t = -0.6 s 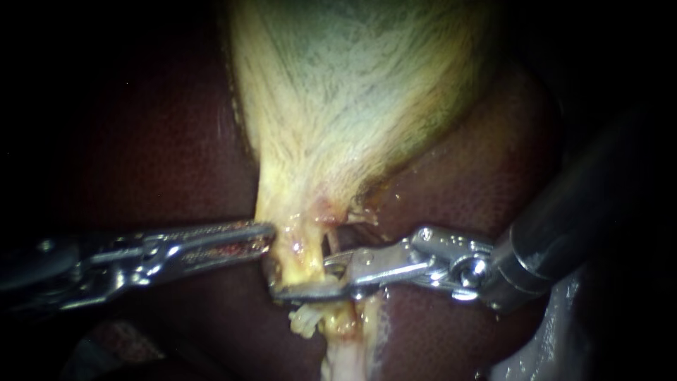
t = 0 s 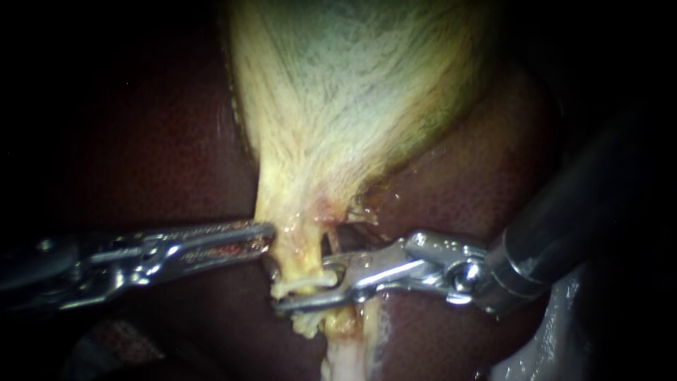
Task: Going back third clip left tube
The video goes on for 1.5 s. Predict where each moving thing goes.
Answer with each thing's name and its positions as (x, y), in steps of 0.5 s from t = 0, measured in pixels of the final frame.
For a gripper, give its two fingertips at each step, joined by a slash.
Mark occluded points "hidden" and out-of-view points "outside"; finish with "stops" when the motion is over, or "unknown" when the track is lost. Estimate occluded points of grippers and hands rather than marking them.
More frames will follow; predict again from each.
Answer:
right gripper: (282, 269)/(276, 307) (299, 256)/(297, 312) (342, 234)/(346, 294) (386, 203)/(390, 268)

